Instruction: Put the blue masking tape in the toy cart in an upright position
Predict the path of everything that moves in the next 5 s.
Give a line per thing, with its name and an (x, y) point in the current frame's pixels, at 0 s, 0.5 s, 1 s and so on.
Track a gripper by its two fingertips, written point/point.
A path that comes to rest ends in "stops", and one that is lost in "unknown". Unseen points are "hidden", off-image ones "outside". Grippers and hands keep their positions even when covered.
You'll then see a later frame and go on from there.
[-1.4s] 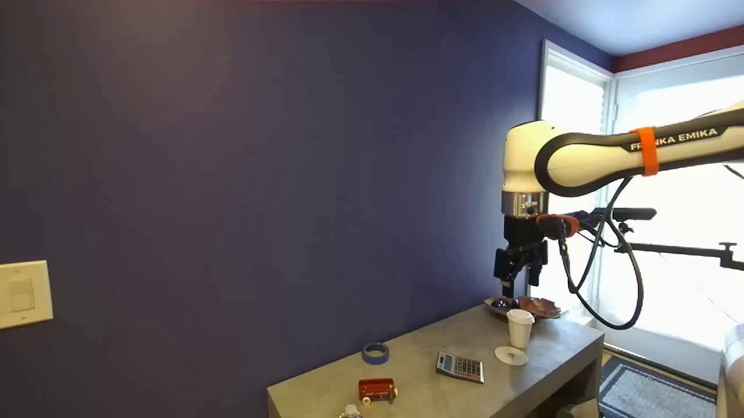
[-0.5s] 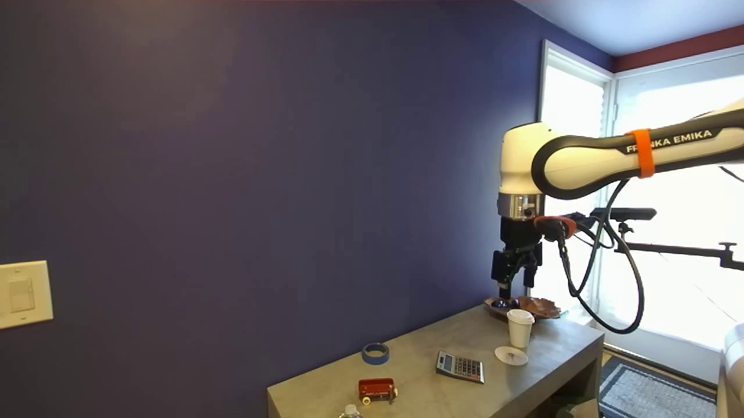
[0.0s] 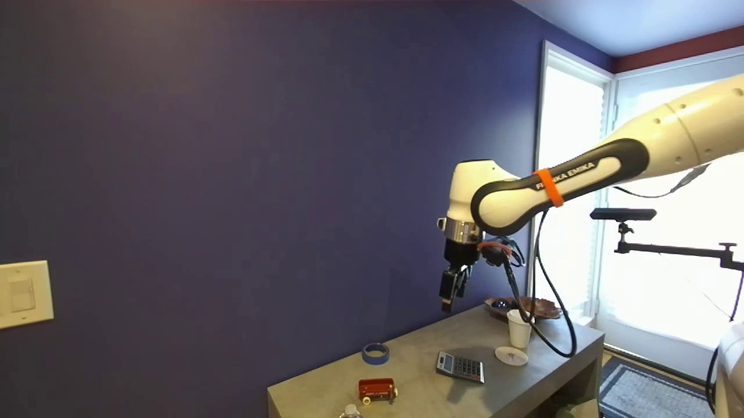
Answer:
blue masking tape roll: (375, 353) (375, 353) (375, 353) (375, 353) (375, 353) (375, 353) (375, 353) (375, 353) (378, 348) (381, 340) (385, 332)
gripper: (458, 295)/(446, 309) (421, 296)/(416, 310) (414, 299)/(410, 313) (408, 315)/(407, 330) (391, 333)/(394, 349) (379, 340)/(385, 356) (375, 344)/(380, 361) (374, 351)/(378, 365) (378, 357)/(379, 362) (381, 358)/(382, 359) (385, 338)/(385, 339)

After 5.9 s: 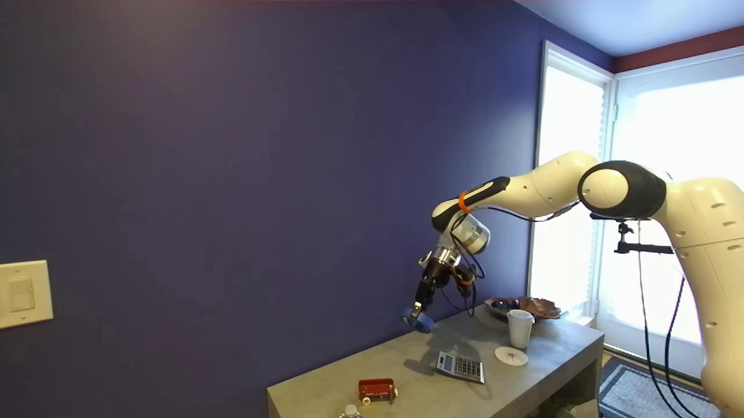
blue masking tape roll: (419, 320) (431, 330) (442, 340) (441, 358) (439, 375) (434, 383) (431, 389) (429, 392) stops
gripper: (415, 320)/(414, 318) (437, 327)/(437, 323) (443, 333)/(443, 330) (445, 345)/(444, 341) (438, 367)/(438, 363) (430, 377)/(430, 373) (427, 382)/(426, 378) (426, 385)/(424, 381) (428, 392)/(421, 375) (430, 394)/(421, 372) (434, 384)/(423, 359)

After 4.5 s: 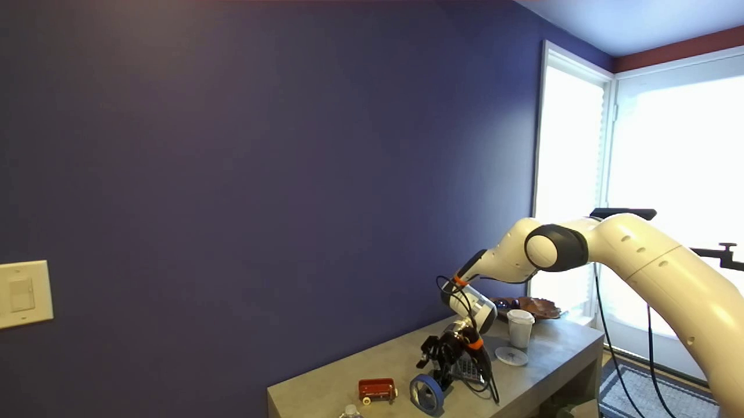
gripper: (431, 394)/(421, 371) (435, 382)/(424, 358) (436, 351)/(426, 335) (434, 340)/(424, 336) (436, 346)/(425, 349) (436, 345)/(424, 349) (438, 354)/(425, 366) (440, 362)/(426, 376) (437, 369)/(421, 384) (428, 371)/(414, 383) (422, 377)/(416, 383)

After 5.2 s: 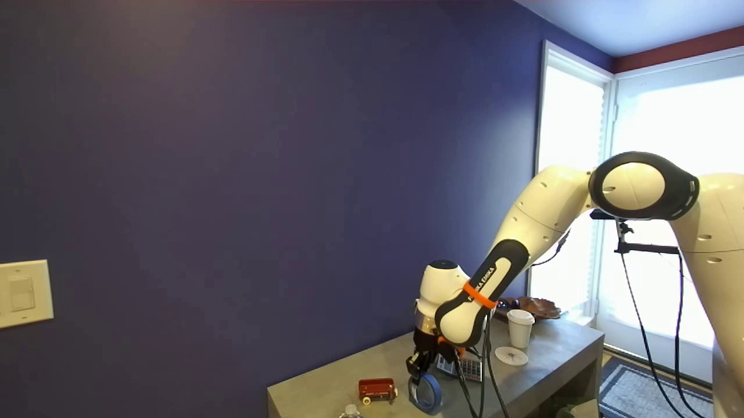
blue masking tape roll: (425, 392) (414, 379) (402, 365) (392, 355) (387, 360) (382, 364) (378, 368) (376, 372) stops
gripper: (421, 377)/(415, 382) (410, 350)/(406, 355) (392, 341)/(390, 348) (387, 342)/(385, 349) (382, 351)/(381, 359) (373, 351)/(373, 358) (370, 356)/(371, 364) (369, 360)/(369, 367) (368, 363)/(369, 371) (367, 362)/(368, 374) (367, 351)/(369, 375)

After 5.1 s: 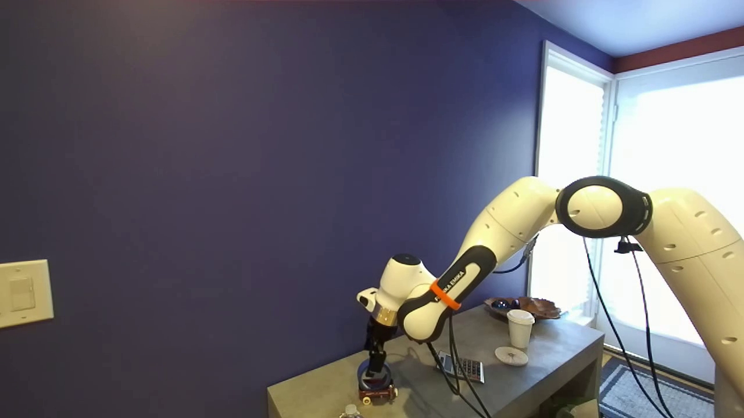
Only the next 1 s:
gripper: (367, 350)/(369, 374) (374, 345)/(373, 367) (406, 323)/(399, 341)

